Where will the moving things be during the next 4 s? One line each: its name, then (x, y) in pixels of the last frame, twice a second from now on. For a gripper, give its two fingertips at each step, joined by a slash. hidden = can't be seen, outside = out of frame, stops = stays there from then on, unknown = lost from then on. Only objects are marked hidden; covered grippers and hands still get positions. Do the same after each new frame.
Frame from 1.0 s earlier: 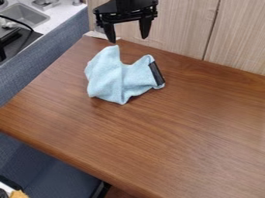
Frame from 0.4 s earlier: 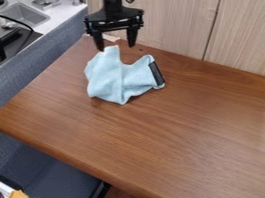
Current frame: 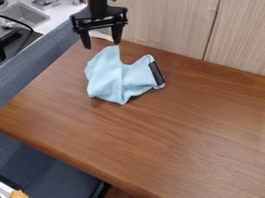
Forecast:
light blue cloth: (119, 76) (120, 77) (121, 78) (122, 79) (123, 78) (126, 80) (131, 90) (138, 102) (142, 109)
black robot gripper: (88, 49)/(117, 45) (97, 55)/(124, 51) (104, 60)/(125, 57) (109, 60)/(118, 59) (113, 56)/(123, 55) (124, 60)/(134, 59) (136, 82)/(149, 83) (149, 108)/(166, 111) (157, 124)/(176, 128)

